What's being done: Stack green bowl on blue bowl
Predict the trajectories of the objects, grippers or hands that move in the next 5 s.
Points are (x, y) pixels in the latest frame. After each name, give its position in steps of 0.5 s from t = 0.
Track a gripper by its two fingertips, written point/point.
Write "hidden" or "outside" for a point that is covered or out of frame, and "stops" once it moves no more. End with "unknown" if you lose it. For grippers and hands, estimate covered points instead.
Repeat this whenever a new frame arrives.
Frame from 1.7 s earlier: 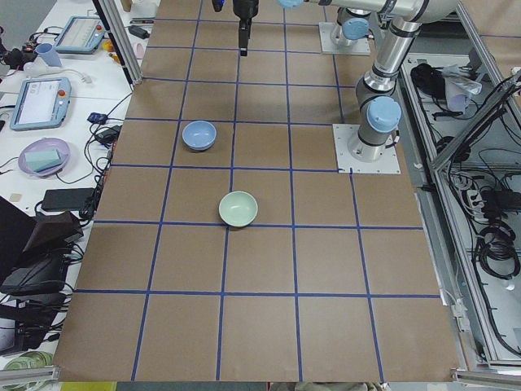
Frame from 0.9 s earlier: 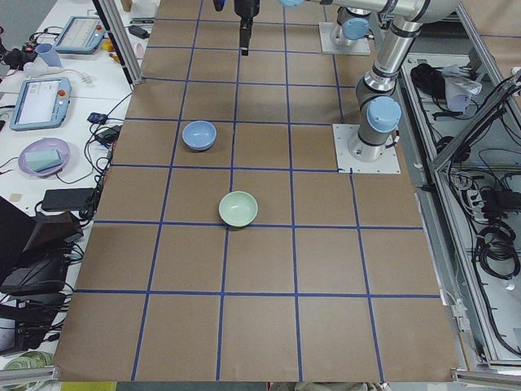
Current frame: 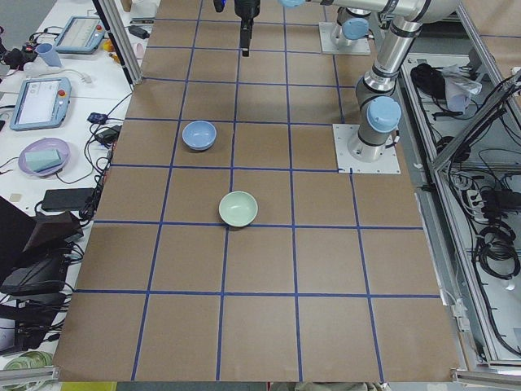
robot's left gripper: (245, 57)/(248, 41) (243, 75)/(245, 58) (243, 109)/(243, 89) (241, 140)/(241, 117) (238, 174)/(237, 151) (235, 204)/(235, 180) (232, 230)/(234, 205) (232, 237)/(235, 213) (234, 238)/(238, 215) (237, 238)/(241, 215) (238, 236)/(241, 217)

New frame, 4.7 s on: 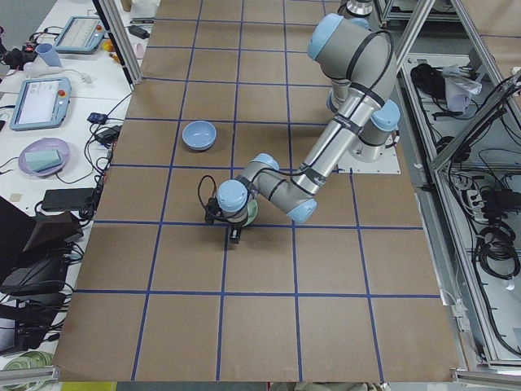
green bowl: (238, 209) (238, 210) (239, 210) (239, 210) (238, 207) (237, 203) (226, 189) (211, 165) (201, 140) (191, 115) (192, 115)
robot's left gripper: (238, 238)/(241, 216) (238, 236)/(241, 218) (239, 233)/(241, 222) (239, 229)/(239, 225) (240, 226)/(241, 223) (240, 224)/(240, 222) (227, 213)/(228, 210) (208, 183)/(209, 181) (197, 152)/(197, 150) (192, 131)/(192, 129) (197, 132)/(197, 130)

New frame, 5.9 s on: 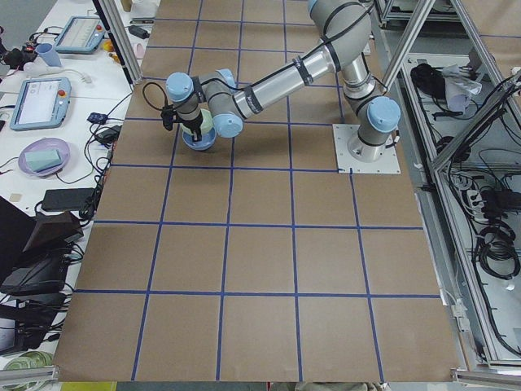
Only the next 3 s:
green bowl: (196, 123) (198, 129) (199, 134) stops
robot's left gripper: (200, 138)/(200, 136) (200, 142)/(200, 135) (199, 143)/(197, 124) (201, 123)/(201, 104) (208, 86)/(210, 69) (225, 66)/(228, 50) (232, 62)/(235, 46)

